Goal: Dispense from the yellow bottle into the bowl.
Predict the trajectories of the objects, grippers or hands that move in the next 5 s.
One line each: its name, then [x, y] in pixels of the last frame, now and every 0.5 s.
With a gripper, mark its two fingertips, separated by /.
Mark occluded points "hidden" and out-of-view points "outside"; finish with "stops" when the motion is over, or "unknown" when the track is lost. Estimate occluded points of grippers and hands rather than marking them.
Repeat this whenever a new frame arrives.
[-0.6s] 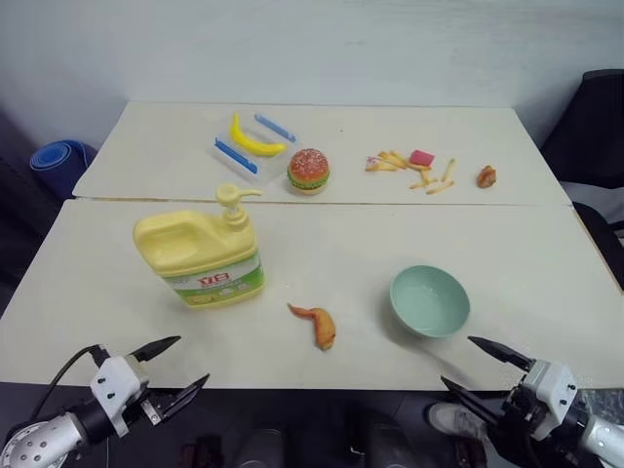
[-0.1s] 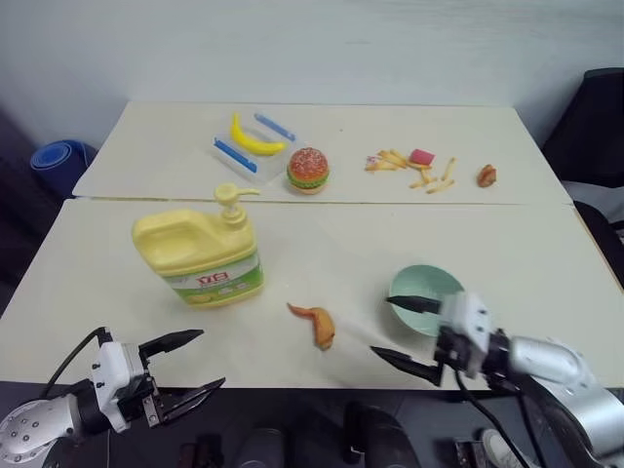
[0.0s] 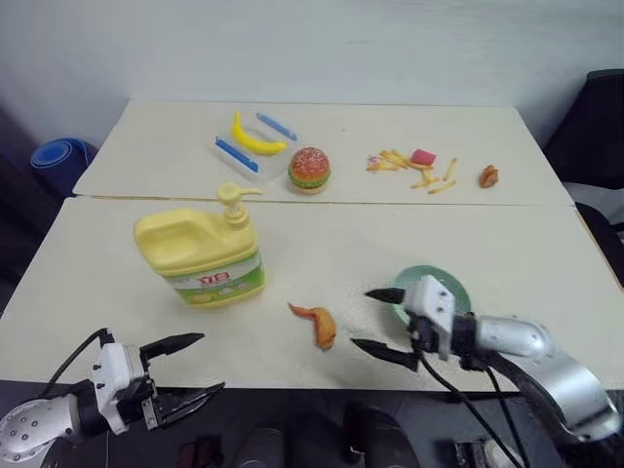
toy chicken wing: [319, 323] [320, 325] [348, 304] [463, 260] [518, 297] [523, 301] [523, 301] hidden hidden hidden hidden
green bowl: [429, 301] [426, 300] [425, 300] [424, 299] [421, 297] [426, 299] [408, 278] [360, 235] [296, 205] [288, 203] [280, 205]
left gripper: [205, 335]/[225, 383] [206, 330]/[228, 376] [216, 321]/[239, 366] [248, 306]/[268, 355] [250, 305]/[269, 354] [244, 308]/[263, 355] [221, 277]/[242, 321] [186, 201]/[206, 233] [216, 146]/[218, 152] [238, 168]/[240, 173] [237, 172]/[239, 176]
right gripper: [364, 293]/[349, 339] [337, 305]/[327, 334] [342, 291]/[336, 308] [457, 249]/[449, 261] [477, 287]/[467, 305] [421, 295]/[406, 327] [393, 296]/[382, 314] [354, 261]/[346, 273] [297, 229]/[291, 243] [288, 227]/[284, 242] [282, 230]/[278, 246]

